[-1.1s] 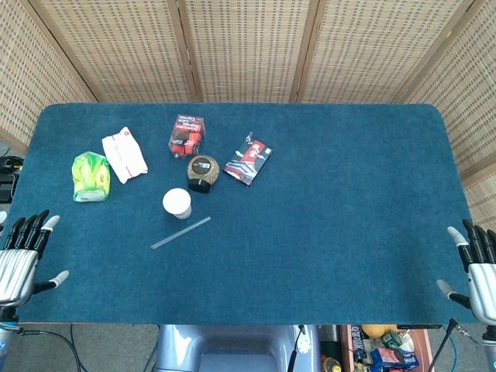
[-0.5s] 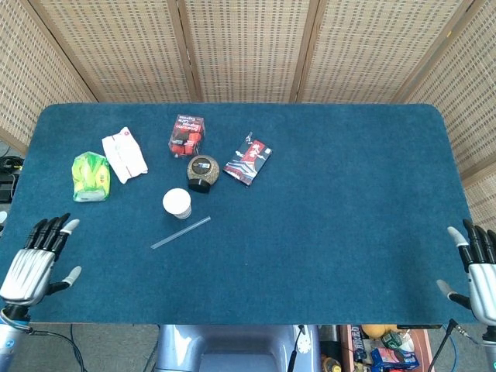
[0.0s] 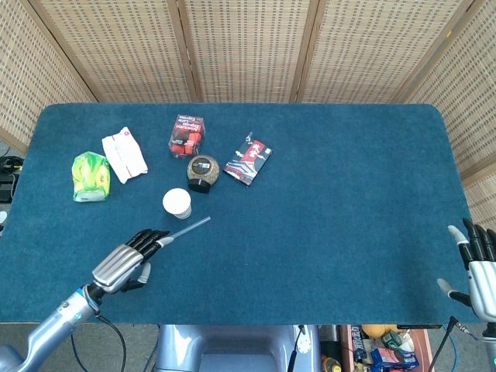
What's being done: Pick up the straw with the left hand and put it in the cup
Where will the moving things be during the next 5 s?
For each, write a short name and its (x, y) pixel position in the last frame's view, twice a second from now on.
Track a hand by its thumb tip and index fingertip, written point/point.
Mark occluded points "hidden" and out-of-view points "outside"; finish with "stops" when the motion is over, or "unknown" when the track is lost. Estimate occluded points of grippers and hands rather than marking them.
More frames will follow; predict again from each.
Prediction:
clear plastic straw: (181, 232) (181, 232) (181, 233) (185, 237) (193, 247) (198, 259) stops
left robot hand: (148, 264)/(172, 239) (175, 255)/(197, 232) (183, 249)/(202, 226) (191, 254)/(211, 232) (198, 267)/(221, 246) (201, 282)/(227, 263) (203, 281)/(223, 254) (208, 261)/(219, 252) (215, 270)/(226, 260) stops

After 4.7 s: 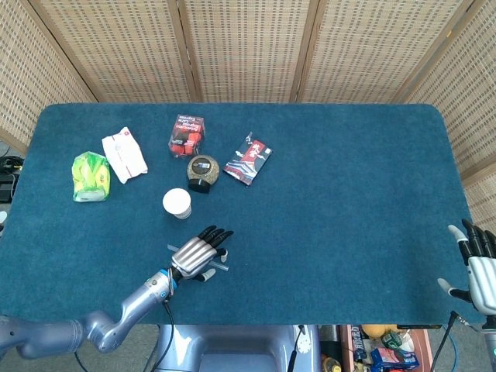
clear plastic straw: (198, 258) (198, 258) (198, 258) (203, 254) (207, 247) (199, 228) (180, 196) (176, 193) (179, 196) (181, 198) (191, 196)
left robot hand: (215, 270)/(223, 260) (217, 269)/(223, 263) (219, 268)/(222, 264) (220, 267)/(223, 263) (221, 262)/(222, 258) (211, 238)/(212, 233) (183, 197)/(183, 192) (177, 189)/(175, 185) (180, 191)/(180, 187) (181, 193)/(181, 188) (181, 195)/(188, 175)

